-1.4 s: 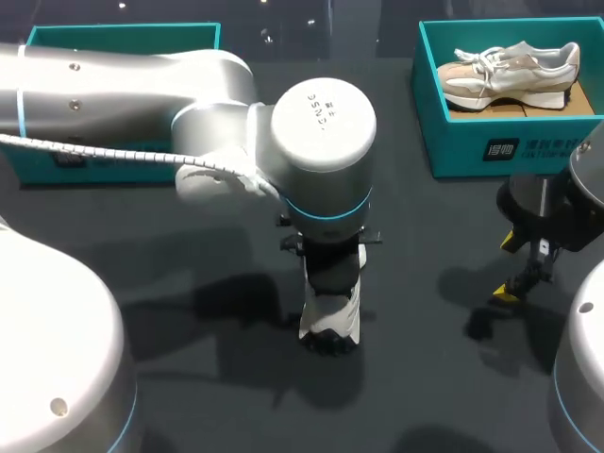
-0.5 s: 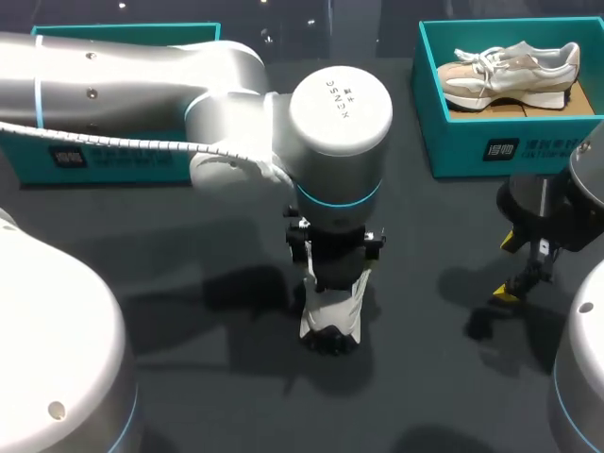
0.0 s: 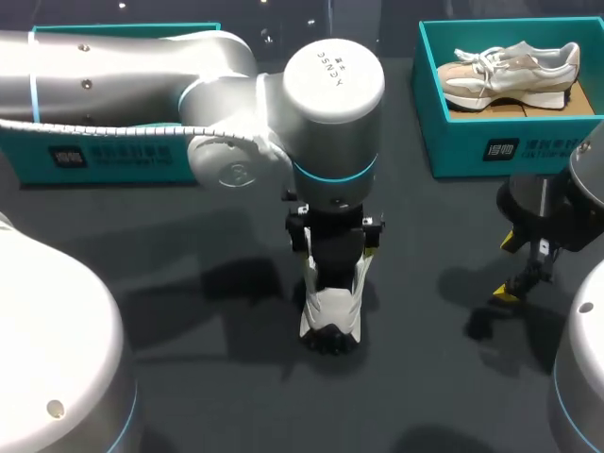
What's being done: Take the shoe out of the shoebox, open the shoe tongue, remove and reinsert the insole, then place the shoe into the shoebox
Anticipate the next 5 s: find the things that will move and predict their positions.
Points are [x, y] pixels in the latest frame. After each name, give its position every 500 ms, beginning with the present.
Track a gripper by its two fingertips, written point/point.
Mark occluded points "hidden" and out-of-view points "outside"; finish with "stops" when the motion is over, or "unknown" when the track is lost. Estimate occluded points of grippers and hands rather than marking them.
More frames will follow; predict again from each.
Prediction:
robot's left gripper: [361, 251]/[309, 254] [350, 225]/[317, 229] [343, 215]/[325, 216] [341, 251]/[327, 252] [347, 262]/[334, 263] [335, 265]/[322, 266] [350, 264]/[313, 271] [344, 248]/[288, 270] [336, 263]/[292, 299] [322, 261]/[303, 312] [330, 282]/[325, 336]

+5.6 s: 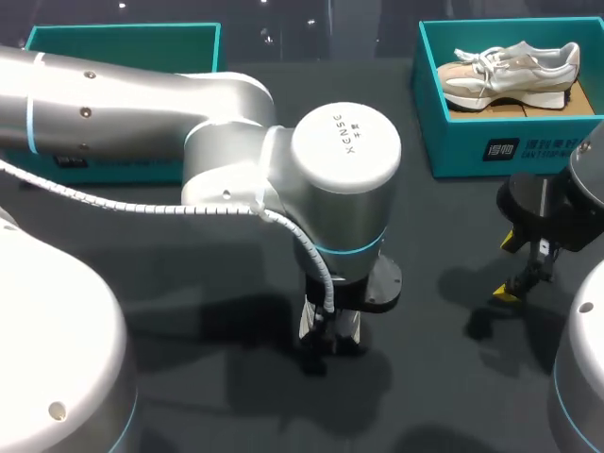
white and navy sneaker: [331, 280] [331, 280] [331, 280] [331, 272] [319, 231] [278, 152] [243, 108] [211, 75] [174, 51] [113, 26] [68, 22]
robot's left gripper: [332, 297]/[326, 348] [335, 311]/[332, 352] [332, 319]/[331, 348] [331, 332]/[330, 341] [318, 299]/[317, 308] [283, 211]/[282, 220] [210, 120]/[207, 127] [197, 114]/[195, 120] [172, 98]/[170, 105] [94, 58]/[90, 63] [44, 50]/[40, 55]

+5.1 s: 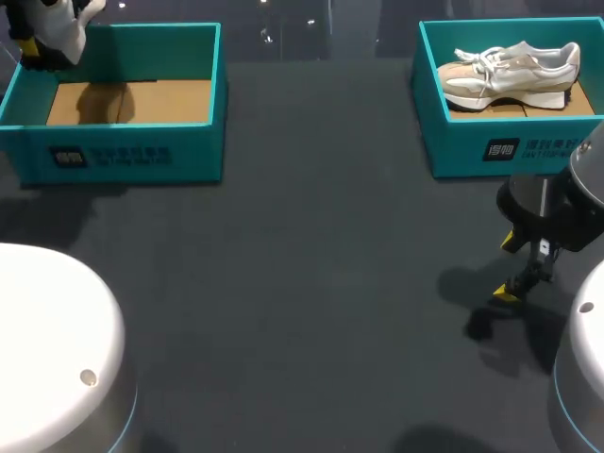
white and navy sneaker: [59, 21] [57, 22] [62, 26] [81, 27] [90, 30] [94, 40] [99, 59] [109, 83] [118, 101] [123, 113] [127, 118]
robot's left gripper: [38, 50]/[33, 55] [33, 51]/[28, 55] [18, 53]/[11, 57] [13, 54]/[4, 57] [7, 49]/outside [11, 49]/[2, 48] [13, 57]/[4, 56] [28, 83]/[20, 81] [41, 97]/[33, 94] [46, 113]/[38, 111] [53, 122]/[45, 120]

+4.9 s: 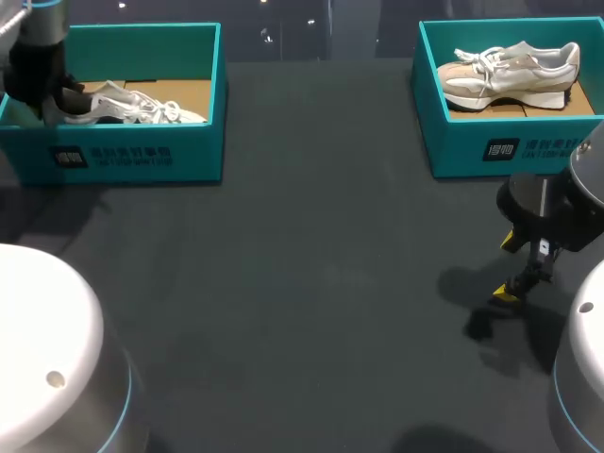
robot's left gripper: [51, 120]/[43, 118] [57, 131]/[49, 129] [60, 132]/[49, 130] [68, 128]/[41, 125] [79, 114]/[34, 112] [52, 85]/[3, 83] [13, 53]/outside stops
robot's right gripper: [499, 297]/[505, 254] [499, 297]/[505, 254] [499, 297]/[505, 254] [499, 297]/[505, 254] [499, 297]/[505, 254] [499, 297]/[505, 254] [499, 297]/[505, 254] [499, 297]/[505, 254] [499, 201]/[525, 174] [487, 164]/[520, 145] [523, 106]/[568, 90]

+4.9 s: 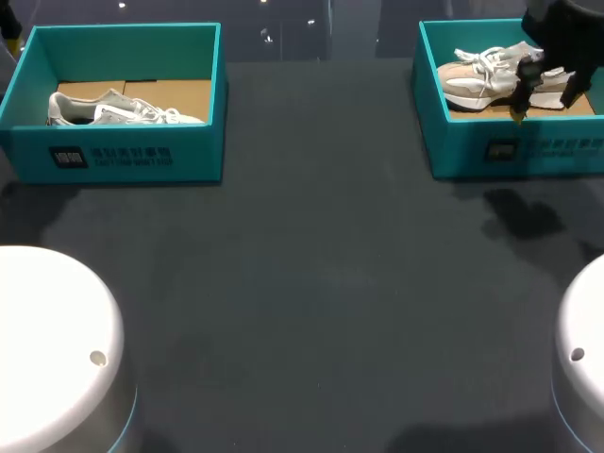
robot's right gripper: [515, 121]/[559, 106] [544, 61]/[590, 49] [546, 56]/[596, 45] [548, 33]/[596, 21] [550, 33]/[596, 22] [549, 41]/[595, 28] [553, 59]/[595, 50] [554, 65]/[586, 59] [553, 74]/[583, 69] [557, 79]/[579, 77] [566, 79]/[574, 79]

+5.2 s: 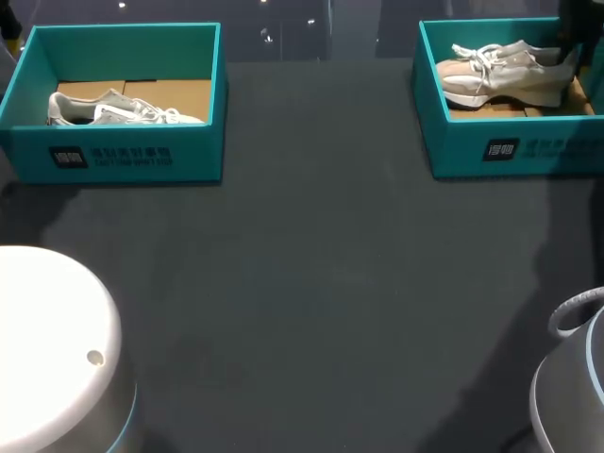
white and beige sneaker: [508, 76] [517, 67] [522, 53] [525, 31] [518, 10] [493, 7] [445, 40] [408, 104] [375, 160] [342, 209] [331, 257]
robot's right gripper: [567, 78]/[575, 77] [582, 68]/[589, 68] [588, 53]/[595, 52] [597, 26]/outside outside outside [533, 20]/[542, 17] [501, 91]/[511, 88] [470, 146]/[480, 144] [434, 196]/[444, 194] [422, 240]/[431, 238]

